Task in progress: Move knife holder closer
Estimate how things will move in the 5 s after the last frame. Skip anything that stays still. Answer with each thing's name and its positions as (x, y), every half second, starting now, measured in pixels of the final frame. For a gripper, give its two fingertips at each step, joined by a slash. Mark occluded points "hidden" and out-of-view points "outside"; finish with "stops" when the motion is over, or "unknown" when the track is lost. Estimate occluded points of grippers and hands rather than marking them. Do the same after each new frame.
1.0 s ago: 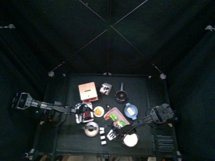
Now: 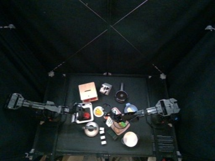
gray knife holder: (106, 89) (106, 89) (106, 89) (106, 89) (106, 89) (105, 89) (104, 90) (103, 92) (103, 92) (102, 95) (102, 97)
robot's left gripper: (88, 111)/(87, 119) (87, 107)/(87, 114) (89, 95)/(92, 100) (95, 89)/(98, 95) (94, 90)/(97, 95) (91, 91)/(94, 96) stops
robot's right gripper: (101, 121)/(105, 115) (101, 109)/(106, 104) (109, 101)/(114, 97) (111, 89)/(116, 85) (109, 82)/(114, 79) (108, 84)/(112, 82) (106, 86)/(110, 83) (105, 88)/(109, 85) (104, 88)/(108, 85) (103, 92)/(106, 88) (106, 91)/(110, 87)

